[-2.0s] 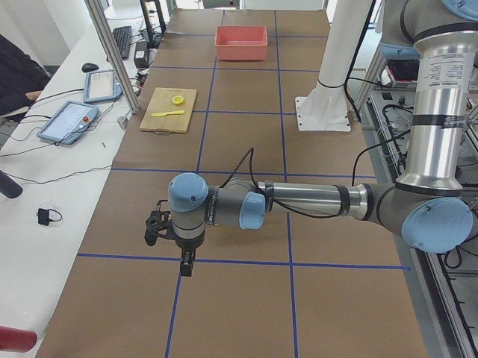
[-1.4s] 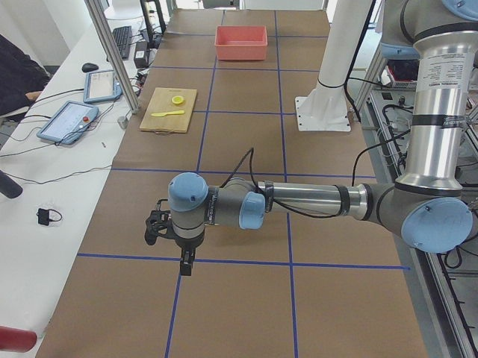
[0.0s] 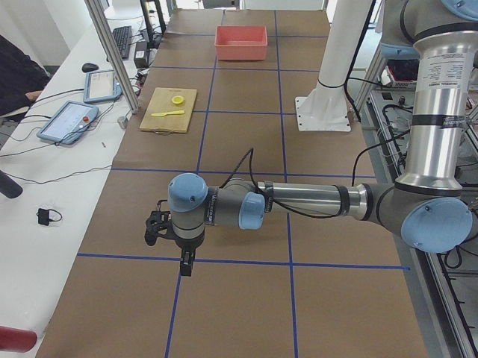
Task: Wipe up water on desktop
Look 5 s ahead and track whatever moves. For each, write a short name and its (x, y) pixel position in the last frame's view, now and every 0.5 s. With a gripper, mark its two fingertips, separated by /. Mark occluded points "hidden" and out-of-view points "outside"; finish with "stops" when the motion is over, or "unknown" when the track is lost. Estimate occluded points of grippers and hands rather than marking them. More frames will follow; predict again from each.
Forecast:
robot's left gripper: (188, 271)/(193, 243) (187, 271)/(192, 243) (187, 272)/(192, 243) (186, 270)/(191, 242) (178, 263)/(186, 236) (178, 257)/(187, 232) (176, 254)/(182, 228) (187, 230)/(187, 205) (200, 213)/(197, 189) (205, 207)/(202, 184) (206, 204)/(204, 189)

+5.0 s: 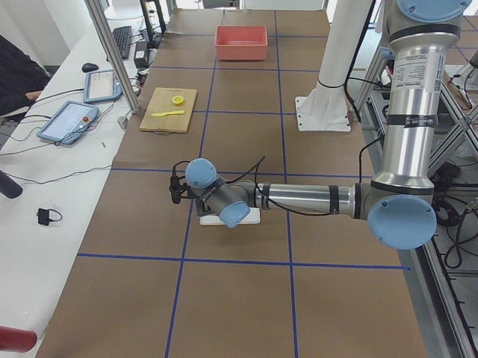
robot's left gripper: (206, 204)/(204, 189) (206, 205)/(205, 193) (206, 206)/(205, 194) (206, 205)/(204, 195) (205, 206)/(204, 196) (205, 205)/(204, 195) (205, 202)/(204, 198) (207, 195)/(207, 194) (209, 185)/(209, 184) (206, 168)/(206, 167) (198, 135)/(198, 135)

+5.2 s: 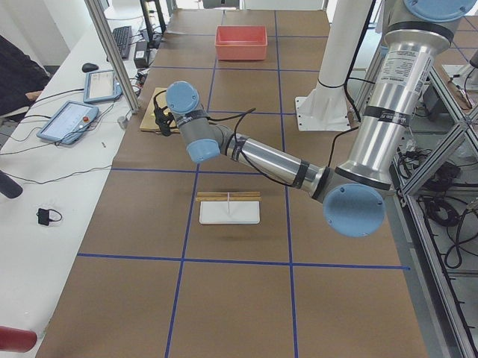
dark grey cloth: hidden hidden (200, 98) (201, 94) (203, 89) (205, 84) (207, 80) (211, 75) (213, 75) (214, 75) hidden
robot's left gripper: (196, 125)/(195, 124) (194, 101)/(194, 101) (194, 85)/(193, 85) (194, 80)/(194, 79) (196, 78)/(195, 77) (200, 73)/(199, 73) (203, 66)/(203, 66) (207, 62)/(207, 62) stops
robot's right gripper: (223, 8)/(224, 5) (221, 11)/(219, 9) (220, 19)/(216, 18) (217, 37)/(211, 35) (223, 59)/(216, 56) (226, 65)/(219, 61) (228, 68)/(219, 63) (228, 69)/(219, 65) (227, 70)/(219, 66) (224, 69)/(222, 68) (223, 69)/(223, 69)

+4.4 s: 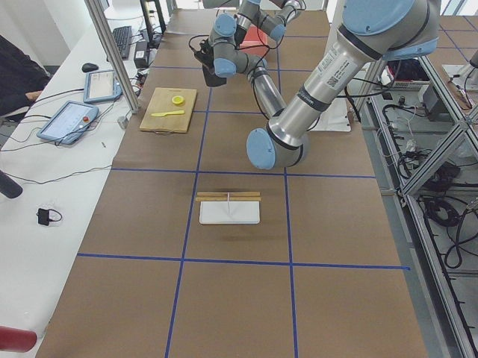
dark grey cloth: (214, 75) hidden hidden hidden hidden hidden hidden hidden (229, 75) (238, 81) (250, 89)
robot's left gripper: (210, 61)/(209, 60) (210, 62)/(210, 61) (216, 67)/(205, 57) (215, 81)/(202, 66) (204, 97)/(200, 78) (189, 117)/(191, 100) (174, 138)/(177, 120) (172, 177)/(180, 158) (169, 193)/(178, 173) (167, 195)/(175, 176) (163, 195)/(171, 176)
robot's right gripper: (224, 69)/(222, 68) (223, 69)/(223, 69) (223, 68)/(222, 68) (220, 64)/(219, 63) (218, 57)/(217, 57) (216, 53)/(216, 53) (217, 55)/(217, 55) (224, 61)/(224, 60) (234, 71)/(234, 71) (245, 81)/(245, 81) (258, 88)/(258, 88)

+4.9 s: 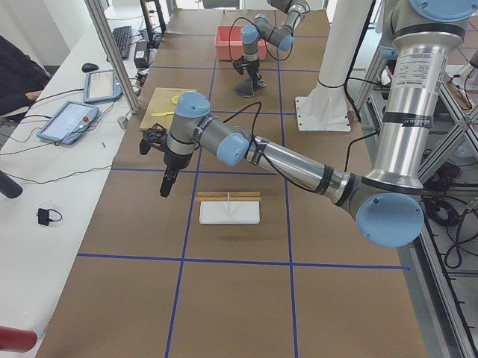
dark grey cloth: (249, 88) (253, 90) (258, 93) (251, 89) (238, 84) (227, 79) (225, 77) (235, 82) (250, 89) (254, 92) (240, 85)
robot's left gripper: (164, 196)/(172, 176) (162, 195)/(171, 176) (161, 196)/(169, 176) (160, 195)/(169, 176) (161, 196)/(169, 176) (160, 197)/(168, 177) (160, 201)/(168, 181) (161, 207)/(169, 187) (172, 229)/(181, 208) (185, 249)/(194, 226) (186, 244)/(193, 221)
robot's right gripper: (255, 87)/(255, 87) (266, 90)/(265, 90) (262, 87)/(262, 87) (248, 90)/(248, 90) (235, 82)/(234, 82) (227, 73)/(227, 73) (226, 72)/(226, 72) (240, 80)/(240, 79) (260, 87)/(260, 87) (255, 88)/(255, 87) (239, 81)/(239, 81)

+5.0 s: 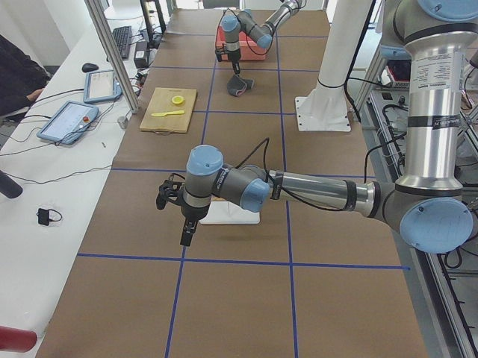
dark grey cloth: (239, 85) (227, 71) (215, 57) (213, 43) (216, 29) (223, 37) (228, 44) stops
robot's left gripper: (186, 244)/(193, 221) (185, 244)/(192, 221) (184, 245)/(192, 222) (185, 245)/(193, 222) (189, 243)/(196, 219) (190, 243)/(197, 219) (190, 244)/(197, 220) (192, 243)/(198, 218) (202, 254)/(207, 227) (214, 281)/(219, 252) (214, 277)/(218, 249)
robot's right gripper: (238, 81)/(238, 81) (225, 70)/(225, 70) (216, 54)/(216, 54) (212, 37)/(212, 36) (219, 24)/(219, 24) (229, 25)/(229, 24) (229, 25)/(230, 20) (227, 12)/(228, 6) (229, 11)/(230, 5) (232, 12)/(234, 7) (235, 13)/(237, 7)

